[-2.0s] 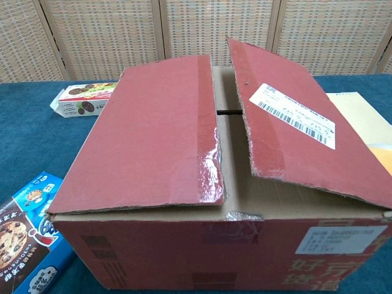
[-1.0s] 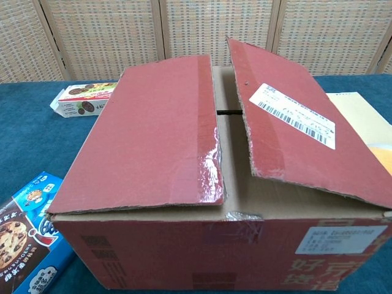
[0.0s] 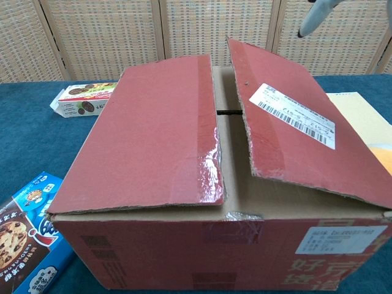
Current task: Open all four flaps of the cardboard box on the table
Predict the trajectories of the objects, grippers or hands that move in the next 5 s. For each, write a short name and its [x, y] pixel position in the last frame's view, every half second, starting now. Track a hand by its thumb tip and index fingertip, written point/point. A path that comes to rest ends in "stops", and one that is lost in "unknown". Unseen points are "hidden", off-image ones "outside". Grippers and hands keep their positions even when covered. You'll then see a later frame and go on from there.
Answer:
right robot hand: [390, 3]/[303, 34] [334, 9]/[249, 54] [291, 47]/[222, 91] [278, 65]/[216, 106] [283, 67]/[226, 108] [306, 43]/[250, 90] [351, 0]/[287, 39] [383, 0]/[320, 9] outside outside outside

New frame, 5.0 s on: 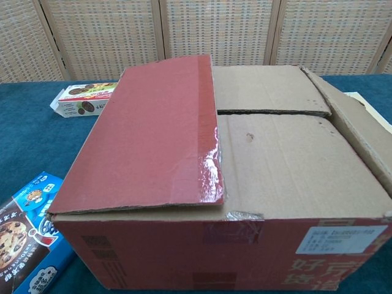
left robot hand: outside [30, 29]/[107, 47] [144, 29]/[210, 62] [192, 52]/[239, 92] [210, 79]/[239, 120] [202, 64]/[217, 112] [178, 23]/[194, 74] [101, 0]/[126, 24] [33, 0]/[58, 7] [3, 5]/[21, 14] [53, 75]/[101, 7]

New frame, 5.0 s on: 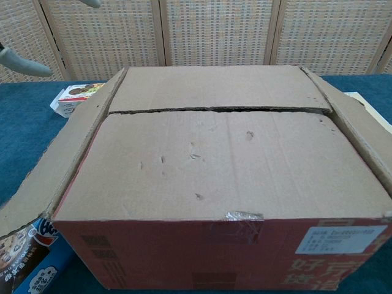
left robot hand: [49, 72]/[97, 5] [110, 108]/[153, 39] [128, 117]/[165, 49] [144, 119]/[176, 54] [161, 103]/[186, 42] [145, 31]/[168, 0] [123, 2]/[144, 0] [117, 14]/[131, 2] [121, 29]/[125, 24] [111, 46]/[116, 78] [121, 69]/[128, 103]

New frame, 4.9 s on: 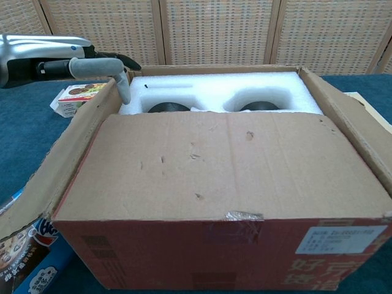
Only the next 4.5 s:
left robot hand: [120, 66]/[127, 101] [126, 79]/[130, 112] [140, 91]/[140, 116] [147, 75]/[149, 103] [116, 0]/[149, 72] [80, 0]/[129, 40] [24, 0]/[86, 107] [0, 43]/[55, 178] [0, 0]/[62, 81] outside

